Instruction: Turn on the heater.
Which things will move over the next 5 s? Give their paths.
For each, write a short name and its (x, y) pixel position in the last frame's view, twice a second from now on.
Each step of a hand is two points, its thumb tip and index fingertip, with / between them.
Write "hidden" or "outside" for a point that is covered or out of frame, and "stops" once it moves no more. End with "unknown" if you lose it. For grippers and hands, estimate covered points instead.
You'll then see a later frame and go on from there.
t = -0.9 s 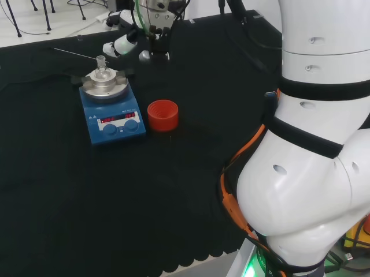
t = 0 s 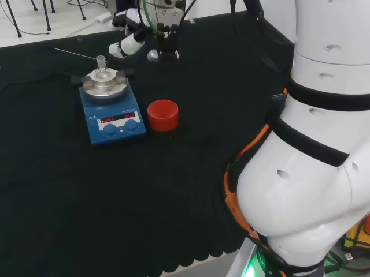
black and white robot hand: (113, 51)/(112, 27) (114, 60)/(110, 33) (120, 66)/(106, 40) (126, 72)/(106, 53) (131, 78)/(107, 66) (136, 86)/(108, 78) (136, 94)/(107, 84) (136, 104)/(108, 95) (135, 111)/(107, 103) (134, 116)/(106, 109) (135, 122)/(107, 115)

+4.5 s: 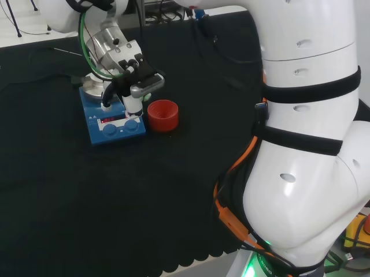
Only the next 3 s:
black and white robot hand: (134, 116)/(106, 109) (135, 122)/(107, 115) (135, 127)/(109, 121) (135, 130)/(110, 125) (134, 130)/(109, 126) (133, 131)/(108, 128) (134, 133)/(109, 130)

